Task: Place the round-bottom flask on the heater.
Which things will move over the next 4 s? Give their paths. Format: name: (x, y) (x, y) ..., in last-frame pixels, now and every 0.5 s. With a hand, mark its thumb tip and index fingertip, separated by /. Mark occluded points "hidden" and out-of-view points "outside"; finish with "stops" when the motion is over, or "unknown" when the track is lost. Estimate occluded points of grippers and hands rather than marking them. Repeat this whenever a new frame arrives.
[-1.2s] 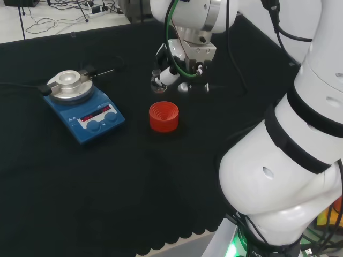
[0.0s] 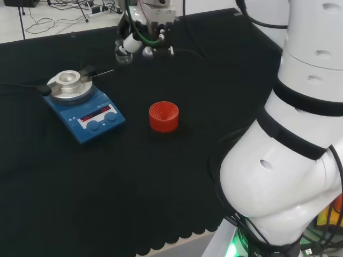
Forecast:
clear glass round-bottom flask: (123, 54) (106, 56) (88, 58) (74, 61) (70, 67) (66, 73) stops
five-fingered robot hand: (120, 51)/(121, 42) (103, 54)/(102, 44) (85, 56)/(84, 46) (71, 59)/(69, 49) (67, 64)/(65, 53) (64, 69)/(62, 58) (64, 68)/(61, 58) stops

